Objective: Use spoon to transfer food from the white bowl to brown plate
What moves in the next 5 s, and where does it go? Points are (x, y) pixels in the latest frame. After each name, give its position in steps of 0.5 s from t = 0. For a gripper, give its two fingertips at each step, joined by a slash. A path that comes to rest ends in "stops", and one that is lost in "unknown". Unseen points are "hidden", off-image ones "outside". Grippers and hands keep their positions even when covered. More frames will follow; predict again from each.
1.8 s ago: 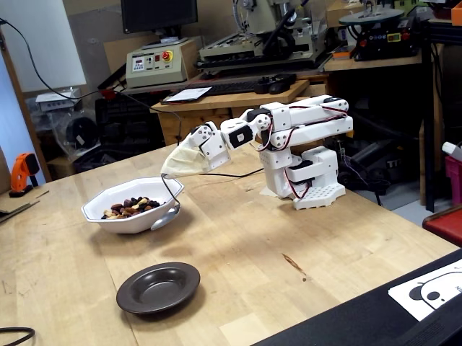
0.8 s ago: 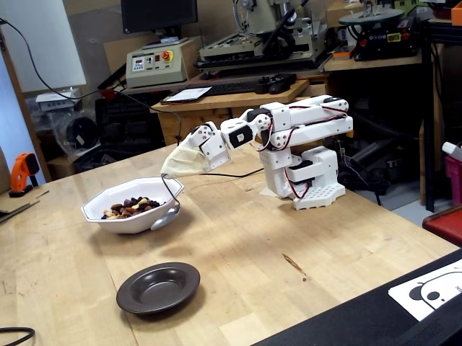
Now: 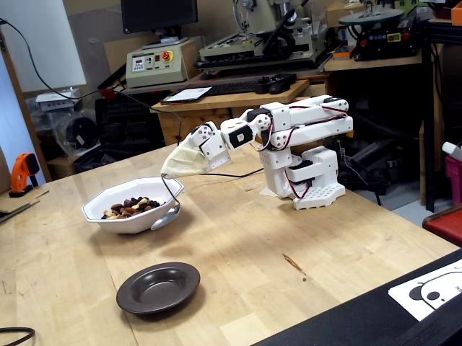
bent metal spoon: (169, 208) (169, 208) (169, 208) (169, 208) (165, 202) (161, 193) (156, 185) (143, 172) (135, 167) (131, 163) (130, 156)
taped robot gripper: (162, 172)/(165, 177) (162, 172)/(165, 177) (162, 172)/(165, 177) (162, 172)/(165, 177) (159, 165)/(162, 170) (157, 156)/(160, 161) (154, 147)/(157, 153) (139, 134)/(141, 140) (131, 130)/(134, 136) (129, 130)/(133, 136) (129, 127)/(133, 133)

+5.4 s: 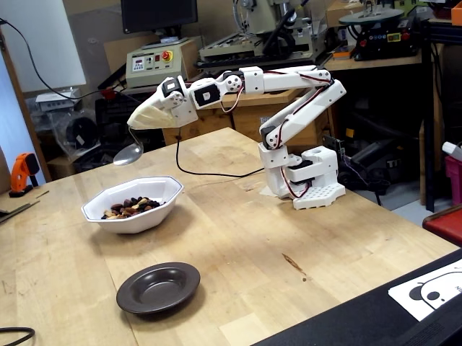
bent metal spoon: (131, 149) (142, 158) (142, 162) (145, 169) (146, 174) (145, 171) (147, 172) (149, 177) (152, 182) (148, 178) (141, 171)
taped robot gripper: (128, 123)/(132, 128) (136, 135)/(139, 139) (136, 139)/(140, 143) (139, 146)/(143, 151) (144, 151)/(147, 155) (144, 150)/(148, 155) (146, 153)/(149, 157) (148, 158)/(151, 162) (148, 162)/(152, 166) (144, 158)/(147, 162) (137, 152)/(141, 156)

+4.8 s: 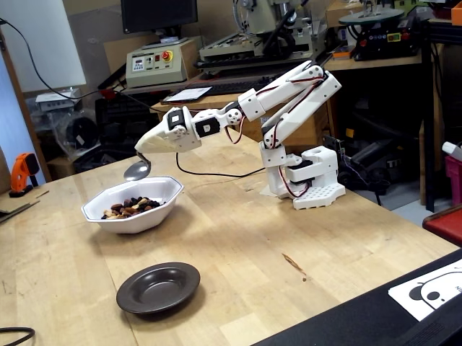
bent metal spoon: (139, 167) (144, 176) (147, 196) (144, 199) (146, 203) (144, 207) (142, 208) (138, 208) (129, 202) (118, 192) (112, 185)
portion of nuts and dried fruit: (134, 208) (134, 208) (134, 209) (133, 210) (133, 211) (133, 211) (132, 211) (129, 211) (122, 206) (114, 199) (109, 192)
portion of nuts and dried fruit: (125, 210) (125, 210) (123, 210) (123, 210) (121, 211) (121, 212) (121, 212) (119, 212) (111, 225) (97, 247) (90, 259)
taped robot gripper: (136, 147)/(139, 151) (139, 160)/(143, 164) (143, 185)/(147, 187) (142, 192)/(146, 195) (140, 191)/(144, 195) (138, 192)/(142, 196) (135, 191)/(138, 195) (130, 189)/(133, 193) (123, 179)/(127, 184) (116, 164)/(119, 169) (112, 154)/(115, 160)

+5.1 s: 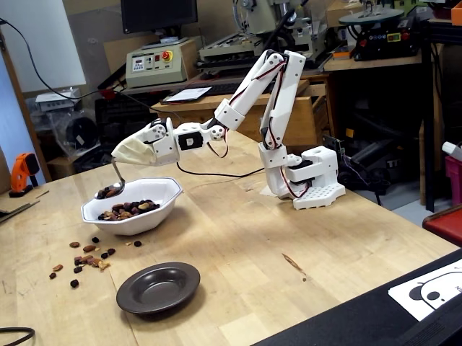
bent metal spoon: (113, 185) (113, 192) (115, 205) (119, 207) (130, 211) (140, 216) (152, 223) (167, 233) (175, 241) (176, 242) (166, 238)
portion of nuts and dried fruit: (109, 192) (108, 201) (110, 216) (113, 217) (125, 222) (137, 227) (149, 233) (164, 244) (173, 252) (173, 254) (165, 250)
taped robot gripper: (113, 154)/(115, 159) (112, 160)/(115, 166) (115, 172)/(118, 178) (122, 171)/(126, 177) (133, 173)/(137, 179) (144, 175)/(148, 181) (156, 179)/(160, 185) (168, 189)/(173, 195) (176, 199)/(181, 204) stops

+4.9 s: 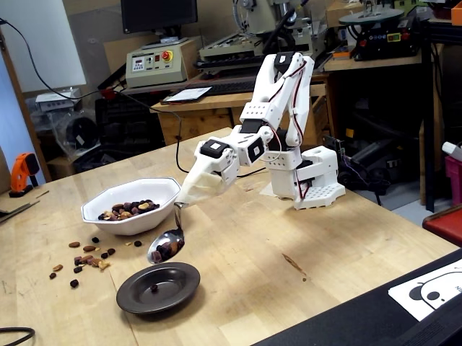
bent metal spoon: (168, 239) (158, 233) (150, 226) (147, 222) (149, 216) (154, 202) (161, 183) (146, 172) (133, 167) (129, 162) (134, 172)
portion of nuts and dried fruit: (166, 251) (160, 255) (159, 290) stops
taped robot gripper: (175, 201)/(180, 205) (174, 200)/(179, 204) (173, 199)/(178, 203) (171, 195)/(176, 199) (162, 178)/(167, 183) (163, 159)/(167, 164) (163, 143)/(167, 149) (142, 136)/(145, 142) (138, 131)/(140, 137) (138, 126)/(140, 133) (142, 133)/(145, 140)

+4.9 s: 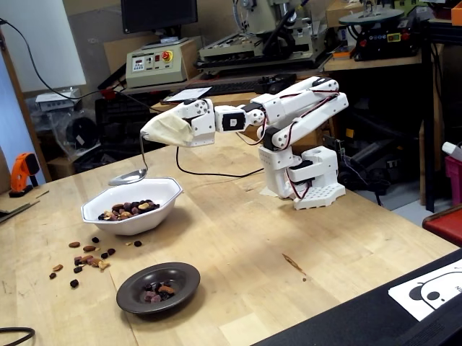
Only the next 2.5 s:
bent metal spoon: (133, 169) (141, 183) (140, 174) (138, 158) (143, 171) (165, 201)
taped robot gripper: (142, 130)/(144, 137) (146, 144)/(149, 151) (149, 135)/(151, 142) (151, 121)/(152, 128) (152, 132)/(154, 139) (163, 165)/(166, 171)

